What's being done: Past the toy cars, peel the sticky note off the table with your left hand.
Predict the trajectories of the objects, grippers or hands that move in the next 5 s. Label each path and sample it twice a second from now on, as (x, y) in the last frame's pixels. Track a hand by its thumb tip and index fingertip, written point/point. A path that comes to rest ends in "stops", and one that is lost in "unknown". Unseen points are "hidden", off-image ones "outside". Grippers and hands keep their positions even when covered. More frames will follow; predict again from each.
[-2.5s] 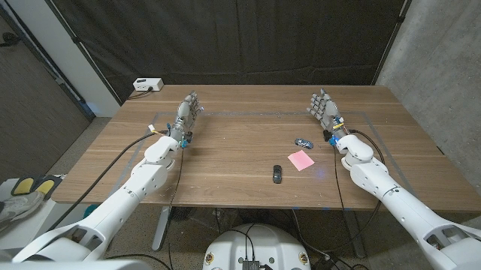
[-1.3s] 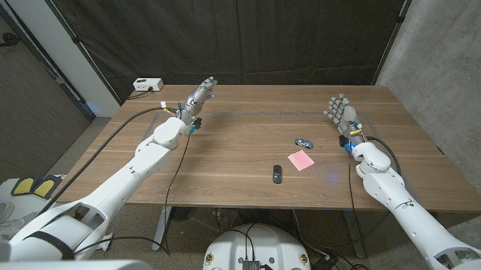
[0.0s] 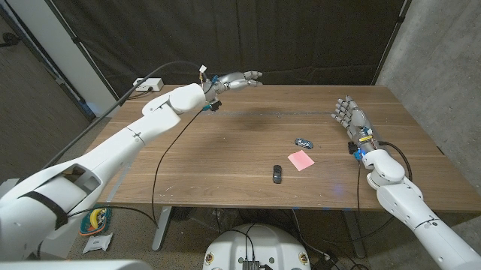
left robot hand: (262, 84)/(262, 73) (276, 91)/(279, 80) (285, 101)/(291, 91) (288, 111)/(297, 99) (288, 121)/(300, 109) (286, 132)/(302, 121) (285, 143)/(305, 131) (284, 148)/(304, 140) (283, 152)/(302, 146) (284, 155)/(301, 150) (285, 158)/(301, 150)
right robot hand: (354, 109)/(348, 96) (358, 112)/(352, 98) (362, 115)/(356, 101) (363, 117)/(357, 102) (364, 118)/(358, 103) (366, 119)/(360, 103) (367, 119)/(362, 104) (368, 121)/(363, 106) (369, 124)/(365, 107) stops

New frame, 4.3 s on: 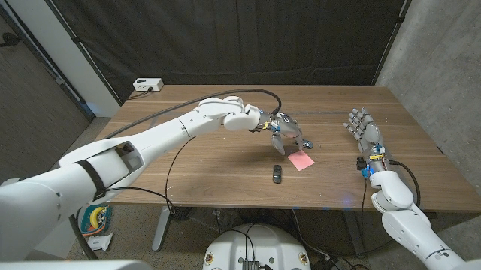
left robot hand: (284, 154)/(301, 149) (285, 157)/(301, 150) (285, 159)/(301, 151) (286, 159)/(301, 151) (289, 157)/(300, 151) (290, 157)/(301, 151) (292, 157)/(302, 150) (294, 153)/(303, 150) (304, 151)/(310, 146) (299, 157)/(310, 152) (294, 161)/(307, 154)

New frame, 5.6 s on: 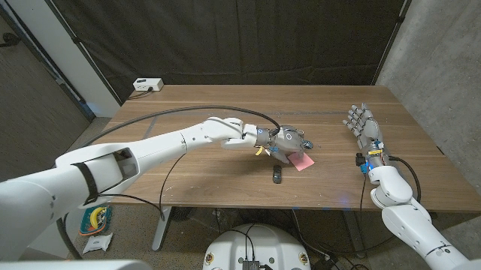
pink sticky note: (301, 160) (301, 160) (302, 160) (302, 159) (299, 156) (295, 149) (298, 135) (294, 124) (284, 110) (266, 94) (248, 89)
left robot hand: (289, 163)/(302, 155) (291, 161)/(303, 157) (293, 158)/(302, 156) (295, 156)/(302, 154) (296, 152)/(302, 150) (297, 144)/(303, 143) (299, 130)/(304, 128) (293, 117)/(298, 115) (281, 103)/(286, 101) (259, 90)/(264, 88) (240, 89)/(245, 84)
right robot hand: (370, 119)/(364, 103) (370, 119)/(364, 103) (371, 119)/(365, 102) (372, 119)/(366, 102) (372, 119)/(367, 102) (372, 119)/(368, 102) (372, 117)/(368, 100) (371, 116)/(367, 98) (368, 112)/(363, 95) (360, 106)/(354, 89) (345, 100)/(339, 85)

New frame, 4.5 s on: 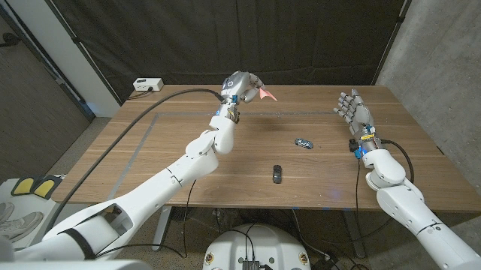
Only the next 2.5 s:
pink sticky note: (266, 94) (248, 89) (235, 84) (221, 80) (215, 88) (217, 113)
left robot hand: (259, 90)/(264, 88) (240, 89)/(245, 84) (231, 89)/(233, 85) (222, 90)/(220, 86) (219, 88)/(212, 85) (224, 85)/(210, 81)
right robot hand: (360, 106)/(354, 89) (345, 100)/(339, 85) (341, 98)/(335, 83) (338, 96)/(331, 81) stops

